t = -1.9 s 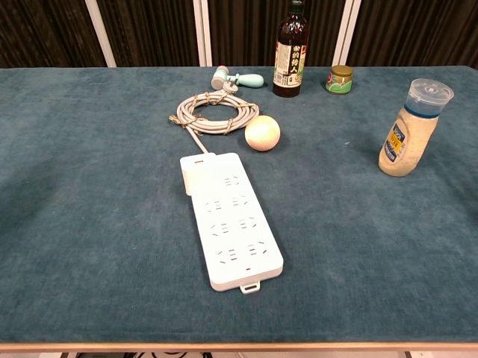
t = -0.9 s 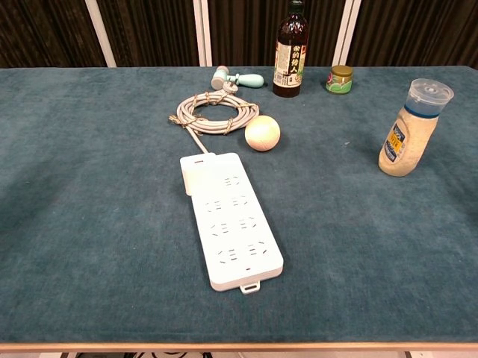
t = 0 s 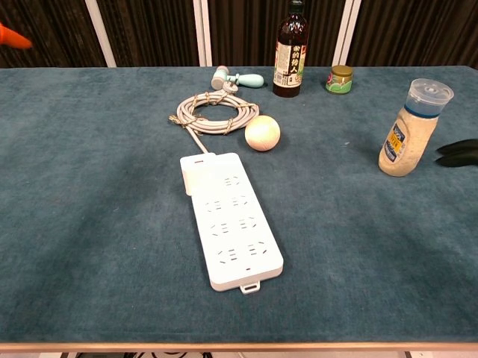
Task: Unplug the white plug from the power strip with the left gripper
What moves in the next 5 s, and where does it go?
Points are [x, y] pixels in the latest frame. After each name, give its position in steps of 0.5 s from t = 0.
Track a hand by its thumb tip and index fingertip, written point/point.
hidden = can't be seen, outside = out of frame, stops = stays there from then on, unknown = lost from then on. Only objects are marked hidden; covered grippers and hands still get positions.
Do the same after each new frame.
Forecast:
left robot hand: [0, 149]/[31, 46] [41, 162]/[99, 63] [75, 173]/[134, 81] [94, 183]/[153, 95] [108, 193]/[166, 108] [116, 197]/[173, 114] [128, 203]/[184, 123] [148, 205]/[196, 135] [171, 205]/[211, 149] [188, 206]/[222, 161] [192, 206]/[223, 168]
right robot hand: [477, 227]/[435, 161] [430, 273]/[356, 207] [367, 291]/[296, 238] [330, 289]/[261, 250] [303, 292]/[236, 256] [282, 298]/[217, 263] [274, 303]/[211, 268] [275, 306]/[214, 273] [278, 308]/[217, 276] [281, 308]/[219, 277] [284, 308]/[222, 277]

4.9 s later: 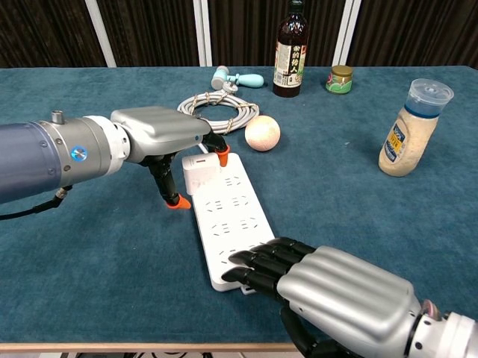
white plug adapter: [201, 175] [200, 175] [199, 176] [198, 176] [199, 176] [201, 175] [203, 174] [199, 177] [189, 182] [195, 177] [193, 178]
white power strip: [234, 222] [234, 222] [234, 223] [234, 223] [234, 223] [235, 223] [236, 223] [233, 227] [228, 231] stops
left robot hand: [190, 207]/[223, 166] [193, 201]/[221, 171] [194, 198]/[219, 173] [196, 199]/[218, 175] [198, 199]/[219, 174] [200, 197]/[221, 171] [203, 195]/[222, 170] [202, 196]/[220, 175] [194, 203]/[210, 180] [201, 197]/[216, 175] [201, 196]/[214, 176]
right robot hand: [283, 308]/[221, 277] [287, 308]/[225, 277] [288, 308]/[226, 276] [289, 308]/[226, 276] [289, 310]/[227, 277] [288, 312]/[228, 280] [287, 315]/[227, 282] [285, 320]/[225, 285] [283, 322]/[223, 287] [283, 323]/[222, 287] [281, 326]/[221, 288]

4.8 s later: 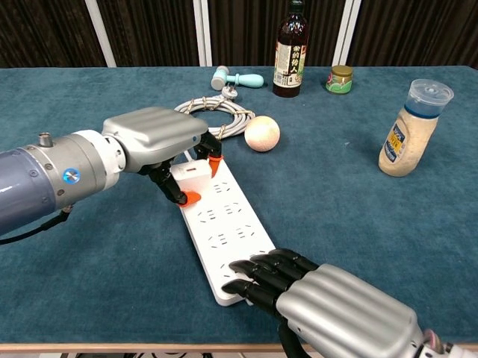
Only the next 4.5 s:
white plug adapter: [192, 178] [194, 177] [199, 175] [183, 182] [195, 172] [199, 137] [167, 121] [126, 128] [80, 164] [75, 172]
left robot hand: [200, 197]/[213, 177] [203, 194]/[215, 175] [208, 191]/[220, 171] [195, 196]/[203, 179] [208, 182]/[213, 167] [213, 144]/[216, 128] [183, 127]/[185, 112] [142, 134]/[144, 121] [114, 146]/[135, 100] [57, 128]/[82, 47]
right robot hand: [282, 324]/[221, 288] [280, 328]/[220, 289] [281, 329]/[220, 291] [278, 334]/[217, 295] [278, 335]/[217, 296] [277, 332]/[216, 295] [277, 297]/[222, 259] [290, 246]/[245, 197] [337, 203]/[300, 136] [440, 172]/[408, 97]

